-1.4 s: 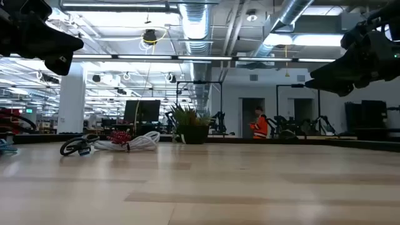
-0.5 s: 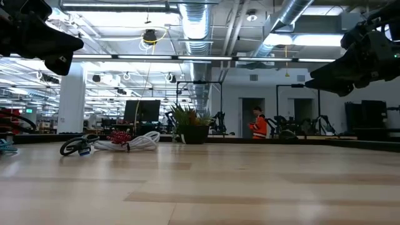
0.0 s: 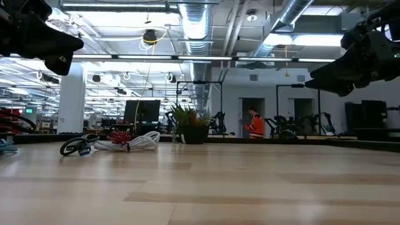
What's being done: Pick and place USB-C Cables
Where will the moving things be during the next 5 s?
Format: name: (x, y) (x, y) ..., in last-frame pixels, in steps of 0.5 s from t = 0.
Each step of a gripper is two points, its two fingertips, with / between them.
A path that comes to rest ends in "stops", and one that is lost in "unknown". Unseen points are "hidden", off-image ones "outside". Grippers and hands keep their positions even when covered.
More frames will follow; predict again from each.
robot's left gripper: (81, 46)/(81, 46) (82, 46)/(82, 46) (90, 38)/(90, 38) (92, 37)/(92, 37) (96, 43)/(95, 34) (96, 47)/(92, 29) (96, 48)/(91, 30) (95, 45)/(90, 25) (94, 30)/(87, 7) (92, 7)/outside outside
robot's right gripper: (309, 80)/(304, 89) (309, 80)/(304, 89) (309, 80)/(304, 89) (309, 80)/(304, 89) (309, 80)/(304, 89) (309, 80)/(304, 89) (309, 80)/(304, 89) (309, 80)/(304, 89) (306, 65)/(302, 80) outside/(307, 20) outside

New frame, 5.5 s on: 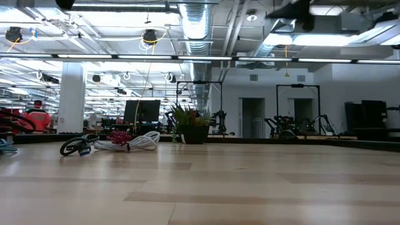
robot's left gripper: outside outside (104, 15)/outside (103, 20)/(102, 3) (102, 21)/(102, 3) (104, 29)/(104, 8) (103, 34)/(104, 13) (102, 36)/(103, 16) (104, 36)/(106, 18) (99, 53)/(102, 39) (91, 99)/(98, 94)
robot's right gripper: outside/(262, 21) (204, 75)/(219, 95) (148, 63)/(162, 107) (144, 0)/(152, 38) (218, 48)/(225, 67) (182, 52)/(196, 67) (157, 68)/(175, 77) (105, 111)/(127, 114) (115, 114)/(137, 115) (158, 22)/(176, 38) outside

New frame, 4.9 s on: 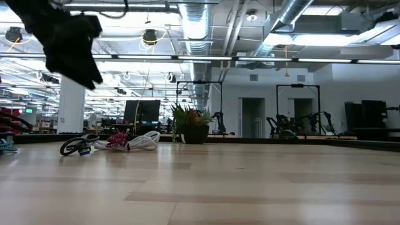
black coiled cable: (79, 145) (79, 145) (79, 145) (73, 143) (84, 129) (134, 59) (203, 7) (283, 9) (371, 9) hidden hidden
robot's left gripper: (94, 89)/(101, 84) (79, 123)/(91, 115) (77, 144)/(91, 137) (85, 153)/(92, 149) (92, 142)/(92, 142) (144, 73)/(144, 73) (221, 2)/(222, 1) outside outside outside outside

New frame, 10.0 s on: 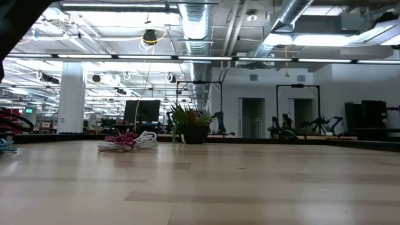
teal braided cable: (6, 147) (6, 147) (6, 147) (6, 147) (6, 147) (6, 147) (6, 147) (4, 148) (4, 147) (14, 147) (31, 145)
robot's left gripper: outside outside outside (109, 68)/(109, 52) (67, 102)/(55, 85) (24, 140)/outside (7, 148)/outside (6, 146)/outside (13, 154)/outside (10, 157)/outside (15, 155)/(15, 155)
robot's right gripper: outside outside outside/(335, 21) outside/(334, 13) outside/(335, 20) (337, 1)/(335, 23) stops

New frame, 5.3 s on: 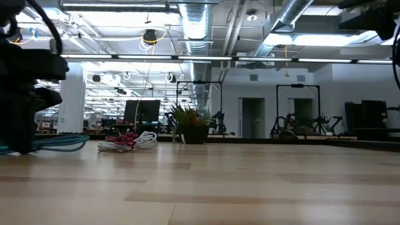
teal braided cable: (38, 144) (41, 141) (50, 114) (124, 34) (169, 14) hidden hidden hidden hidden hidden (194, 3)
robot's left gripper: (29, 152)/(28, 152) (34, 149)/(34, 149) (53, 122)/(53, 122) (131, 42)/(131, 42) (181, 15)/(181, 15) outside outside outside outside outside outside
robot's right gripper: (338, 4)/(336, 25) (339, 4)/(337, 26) (339, 4)/(337, 26) outside/(333, 19) (305, 12)/(312, 29) outside/(262, 20) outside/(239, 9) outside/(230, 5) outside outside outside

